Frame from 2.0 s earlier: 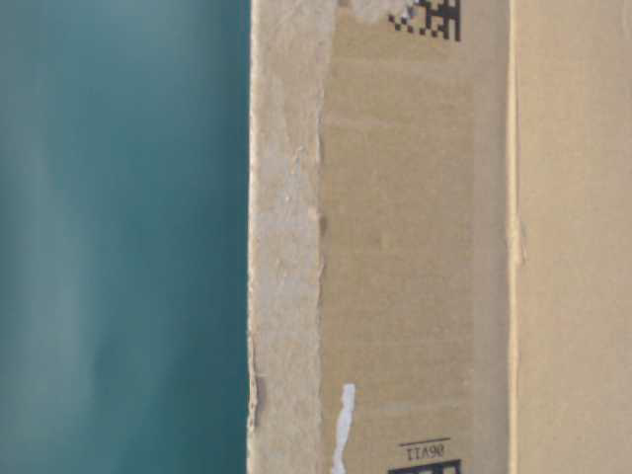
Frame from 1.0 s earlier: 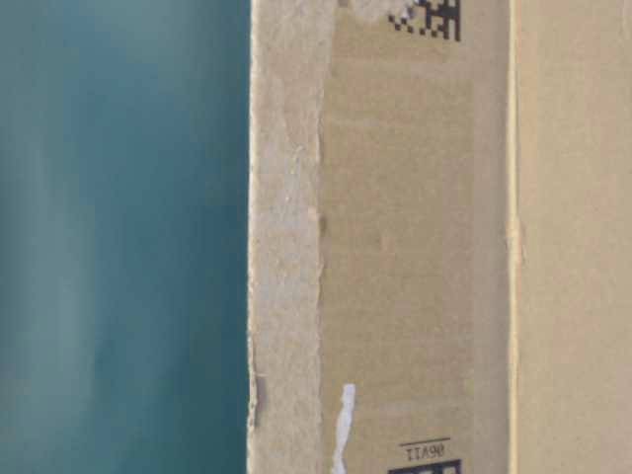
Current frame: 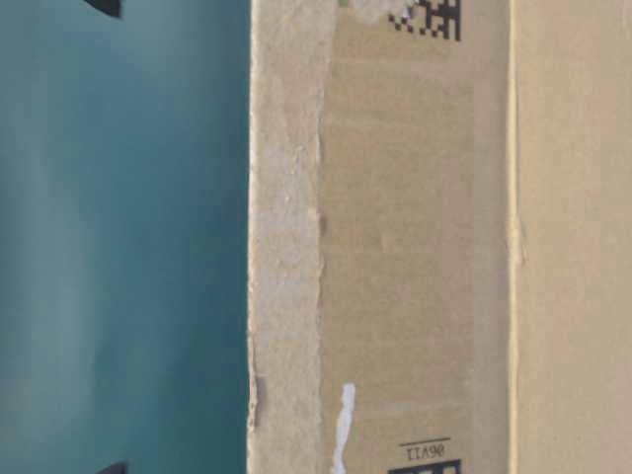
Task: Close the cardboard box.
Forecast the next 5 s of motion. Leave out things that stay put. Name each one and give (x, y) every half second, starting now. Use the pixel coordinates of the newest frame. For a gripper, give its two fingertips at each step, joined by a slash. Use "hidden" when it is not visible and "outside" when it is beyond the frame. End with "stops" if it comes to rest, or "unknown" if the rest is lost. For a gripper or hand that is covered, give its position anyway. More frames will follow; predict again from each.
cardboard box: (440, 237) (440, 237) (440, 237) (440, 237) (440, 237) (440, 237) (440, 237) (440, 237) (442, 238) (473, 240) (483, 241)
left gripper: outside outside (360, 271)/(360, 271) (386, 211)/(386, 211) (393, 204)/(393, 204) (399, 201)/(399, 201) (403, 202)/(403, 202) (406, 202)/(406, 202) (405, 202)/(406, 203) (404, 201)/(409, 204) (375, 201)/(382, 205)
right gripper: outside outside outside outside outside (341, 123)/(341, 123) outside outside outside outside (446, 88)/(457, 82)

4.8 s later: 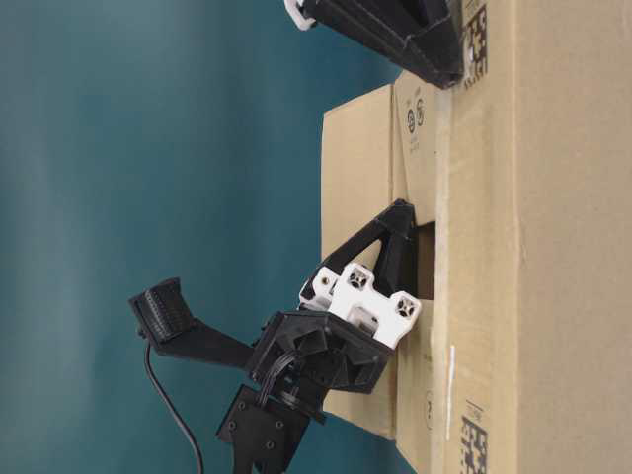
cardboard box: (490, 241) (474, 241) (474, 241) (474, 241) (470, 241) (465, 242) (470, 242) (512, 238) stops
left gripper: (403, 200)/(410, 204) (341, 202)/(349, 206) (210, 216)/(218, 221) (298, 251)/(302, 255) (318, 258)/(322, 262) (316, 246)/(320, 251) (321, 227)/(326, 233) (388, 256)/(392, 262) (398, 264)/(403, 271) (407, 272)/(414, 279) (406, 316)/(413, 323)
right gripper: (446, 88)/(457, 82) (445, 89)/(456, 83) (444, 91)/(455, 85) (444, 92)/(454, 86) (443, 92)/(454, 86) (443, 92)/(454, 86) (443, 92)/(454, 86) (441, 94)/(452, 88) (428, 103)/(439, 97) (414, 112)/(425, 106) (414, 112)/(425, 106)

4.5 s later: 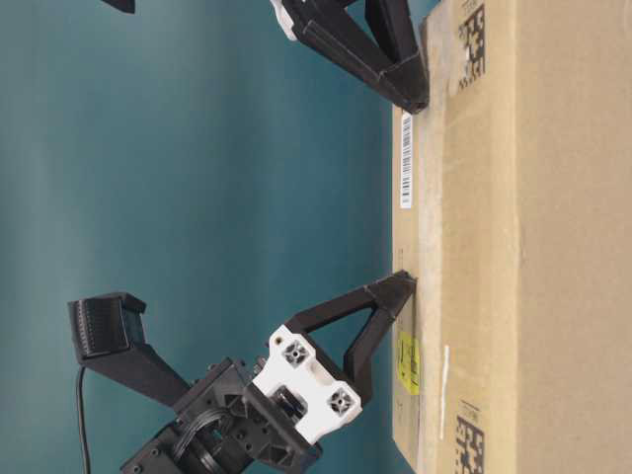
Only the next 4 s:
left gripper: (408, 273)/(415, 279) (406, 319)/(413, 325) (405, 365)/(412, 371) (403, 411)/(411, 417) (416, 413)/(426, 419) (420, 413)/(431, 419) stops

